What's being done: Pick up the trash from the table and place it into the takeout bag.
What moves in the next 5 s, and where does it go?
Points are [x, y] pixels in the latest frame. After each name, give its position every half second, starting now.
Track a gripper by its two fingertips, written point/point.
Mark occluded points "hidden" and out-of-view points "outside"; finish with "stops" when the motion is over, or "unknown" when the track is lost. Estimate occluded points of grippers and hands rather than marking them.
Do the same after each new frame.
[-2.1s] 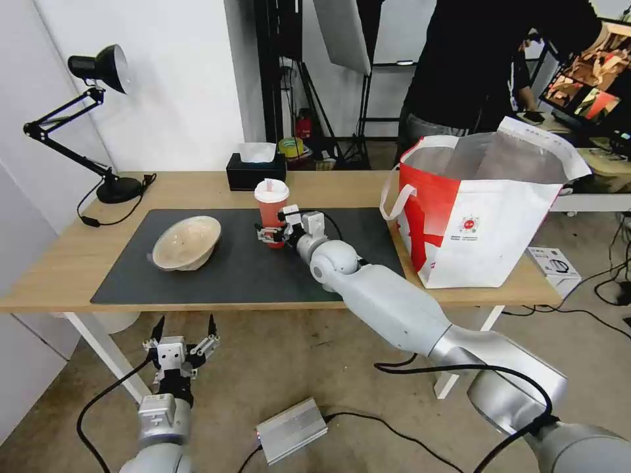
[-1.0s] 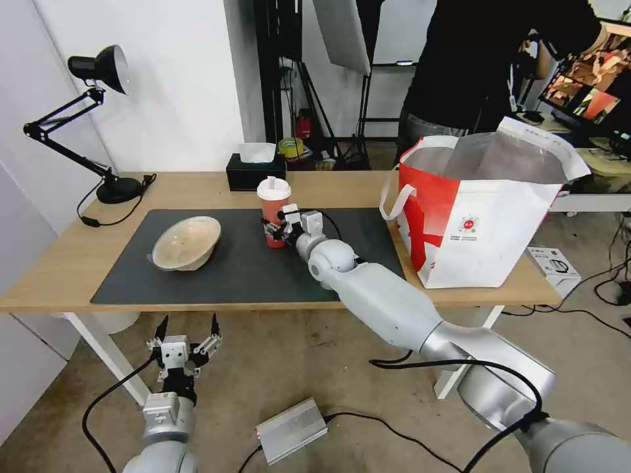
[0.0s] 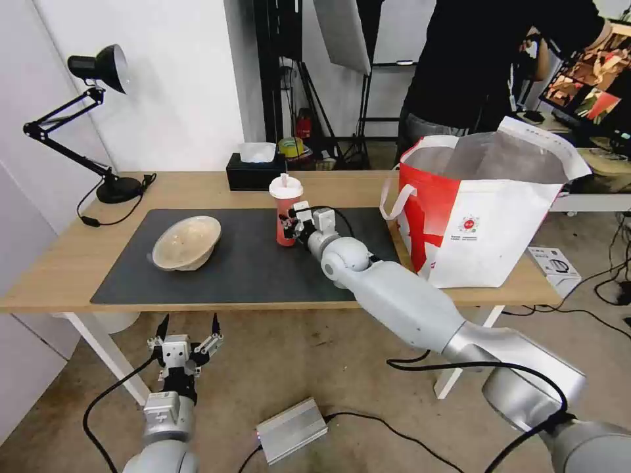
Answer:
red drink cup with white lid: [286, 210] [291, 197] [286, 152] [337, 122] [389, 92] [430, 84] [455, 110] [481, 136] [489, 153] [474, 155] hidden
robot's right gripper: [282, 216]/[280, 217] [286, 204]/[284, 205] [280, 166]/[278, 166] [318, 104]/[316, 105] [377, 94]/[375, 95] [430, 94]/[429, 96] [477, 122]/[476, 124] [487, 149]/[485, 151] [484, 164]/[483, 166] [486, 161]/[482, 166] [496, 137]/[475, 164]

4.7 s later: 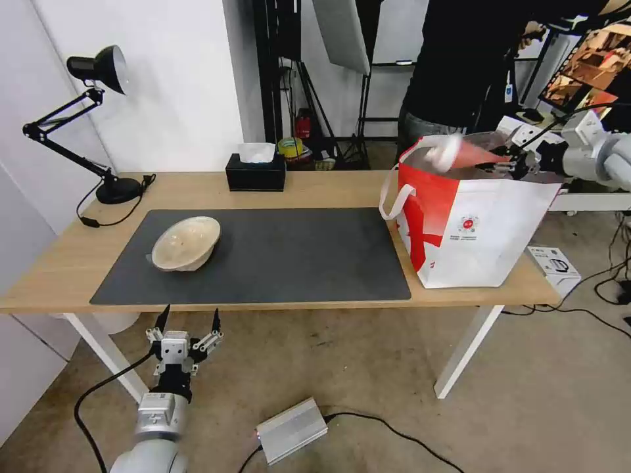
robot's left gripper: [167, 309]/[218, 311] [167, 308]/[218, 311] [167, 309]/[218, 311] [166, 308]/[217, 311] [164, 309]/[216, 312] [160, 310]/[212, 312] [157, 317]/[209, 317] [154, 320]/[207, 320] stops
robot's right gripper: [490, 152]/[479, 166] [499, 134]/[474, 166] [505, 113]/[474, 151] [509, 59]/[469, 100] [520, 56]/[464, 82] [571, 60]/[498, 86] [548, 105]/[479, 127] [545, 150]/[478, 162] [521, 217]/[461, 219] [467, 261]/[414, 268] [456, 282]/[405, 291]

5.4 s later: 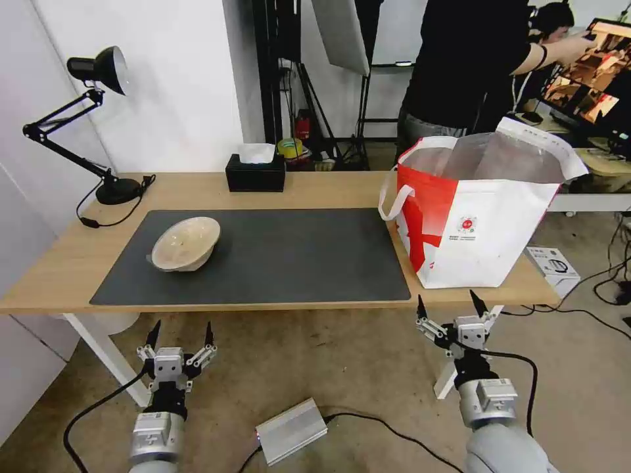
robot's left gripper: [158, 325]/[210, 325] [157, 324]/[209, 324] [156, 323]/[209, 323] [153, 318]/[207, 318] [133, 288]/[192, 296] [153, 264]/[205, 282] [166, 253]/[210, 278] [161, 250]/[202, 276] [155, 248]/[195, 274] [153, 248]/[190, 274] [158, 243]/[193, 269]
robot's right gripper: [471, 292]/[420, 297] [480, 307]/[429, 307] [481, 311]/[429, 311] [479, 311]/[428, 312] [474, 306]/[423, 307] [469, 304]/[419, 307] [468, 305]/[418, 308] [465, 305]/[416, 308] stops

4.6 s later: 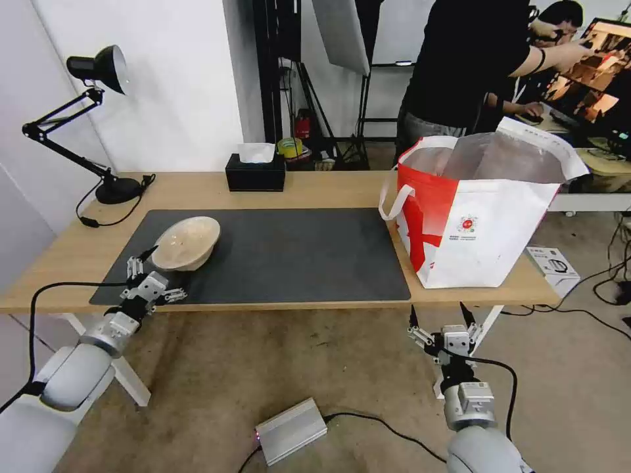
beige paper bowl: [186, 243] [186, 243] [186, 243] [186, 243] [186, 243] [185, 243] [179, 242] [170, 241] [171, 235] [183, 194] [231, 152]
robot's left gripper: [154, 247]/[191, 273] [158, 243]/[193, 269] [164, 245]/[198, 271] [166, 247]/[194, 269] [162, 251]/[188, 272] [166, 251]/[186, 267] [174, 254]/[192, 269] [185, 261]/[185, 262] [184, 261]/[185, 261] [191, 218]/[192, 218] [231, 181]/[232, 182]
robot's right gripper: [462, 305]/[413, 307] [462, 306]/[413, 308] [461, 307]/[412, 309] [459, 309]/[411, 311] [456, 310]/[408, 312] [454, 310]/[406, 312] [454, 311]/[407, 312] [454, 311]/[407, 312] [454, 311]/[407, 312] [451, 306]/[404, 307] [444, 300]/[397, 302]

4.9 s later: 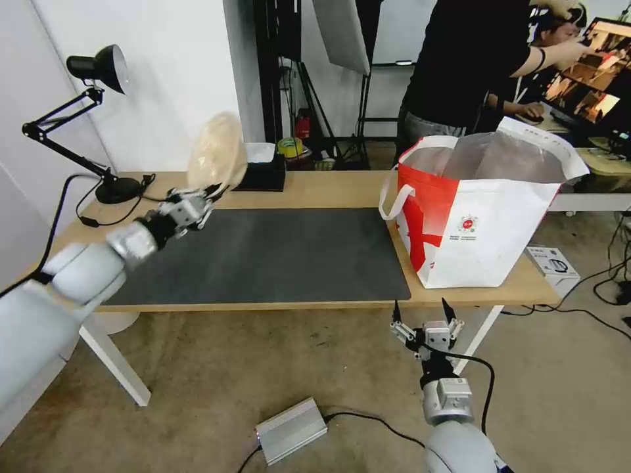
beige paper bowl: [218, 154] [283, 145] [350, 137] [392, 124] [421, 103] [454, 96] [466, 101] [469, 111] [474, 116] [471, 128] [469, 145]
robot's left gripper: [222, 186]/[222, 187] [284, 175]/[285, 175] [348, 165]/[348, 165] [384, 154]/[384, 155] [405, 134]/[405, 135] [439, 128]/[439, 129] [455, 135]/[454, 136] [454, 144]/[453, 144] [457, 152]/[456, 153] [473, 143]/[471, 150] [486, 125]/[476, 159]
robot's right gripper: [445, 302]/[398, 303] [439, 299]/[393, 301] [439, 302]/[392, 304] [442, 309]/[395, 311] [443, 311]/[396, 312] [444, 315]/[397, 317] [447, 316]/[400, 317] [444, 315]/[399, 316] [443, 314]/[398, 315] [443, 313]/[398, 313] [444, 309]/[399, 309]

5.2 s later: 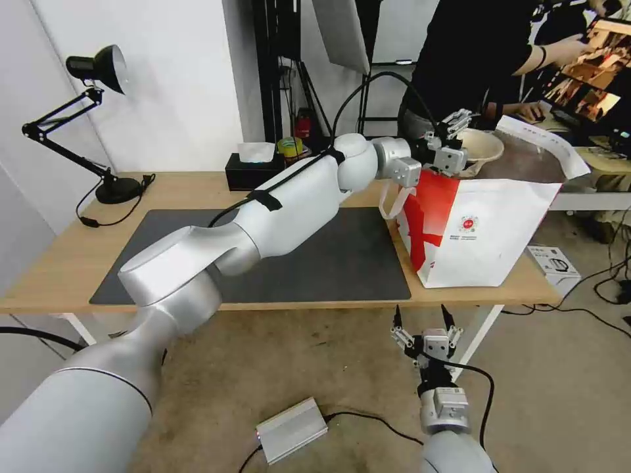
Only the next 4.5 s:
beige paper bowl: [470, 152] [476, 154] [481, 157] [475, 165] hidden hidden hidden hidden hidden hidden
robot's left gripper: [487, 117]/[473, 162] [492, 108]/[477, 160] [509, 89]/[497, 149] [500, 74]/[494, 137] [477, 63]/[480, 126] [438, 23]/[458, 86] outside/[397, 30] [190, 64]/[241, 104] [149, 168]/[200, 197] [142, 270]/[195, 280]
robot's right gripper: [444, 308]/[398, 308] [443, 306]/[398, 306] [443, 304]/[398, 304] [443, 304]/[398, 304] [443, 304]/[397, 304] [443, 304]/[398, 304] [447, 303]/[401, 302] [445, 299]/[398, 300] [454, 309]/[406, 313] [458, 310]/[409, 314]

